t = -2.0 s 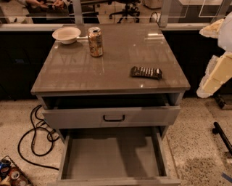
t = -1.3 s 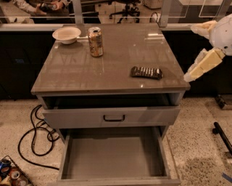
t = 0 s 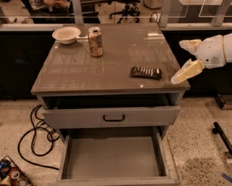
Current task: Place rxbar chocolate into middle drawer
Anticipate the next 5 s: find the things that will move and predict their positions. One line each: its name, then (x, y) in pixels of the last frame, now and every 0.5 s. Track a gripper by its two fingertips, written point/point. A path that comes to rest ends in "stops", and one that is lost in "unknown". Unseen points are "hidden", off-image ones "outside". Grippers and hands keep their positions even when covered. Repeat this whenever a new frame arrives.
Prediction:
white gripper with yellow fingers: (180, 43)/(173, 82) (173, 50)/(166, 85) (167, 53)/(160, 84) (163, 53)/(156, 83) (160, 54)/(154, 84) (155, 59)/(153, 84) (152, 63)/(150, 81) (149, 66)/(149, 78) stops

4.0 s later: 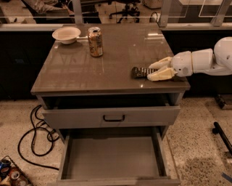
black rxbar chocolate bar: (147, 73) (147, 73) (147, 73) (147, 72) (147, 71) (146, 69) (150, 73) (156, 84) (161, 102) (158, 118) (154, 134)
white gripper with yellow fingers: (149, 67)/(148, 77) (149, 67)/(148, 77) (149, 67)/(148, 77) (149, 67)/(148, 77) (149, 65)/(148, 75) (149, 63)/(148, 74) (152, 66)/(151, 78) (157, 76)/(157, 89) (162, 94)/(162, 108) (158, 110)/(157, 125) (154, 126)/(153, 141)

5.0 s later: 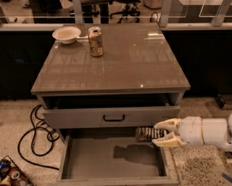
black rxbar chocolate bar: (154, 134) (146, 139) (139, 143) (131, 149) (122, 154) (116, 157) (113, 157) (110, 158) (109, 158) (109, 158) (112, 161)
white gripper with yellow fingers: (154, 126)/(153, 141) (147, 131)/(146, 145) (141, 135)/(139, 149) (132, 141)/(131, 155) (124, 147)/(122, 160) (118, 150)/(115, 162) (115, 150)/(112, 162) (111, 151)/(108, 162) (110, 151)/(107, 162) (110, 148)/(106, 163) (113, 141)/(105, 166)

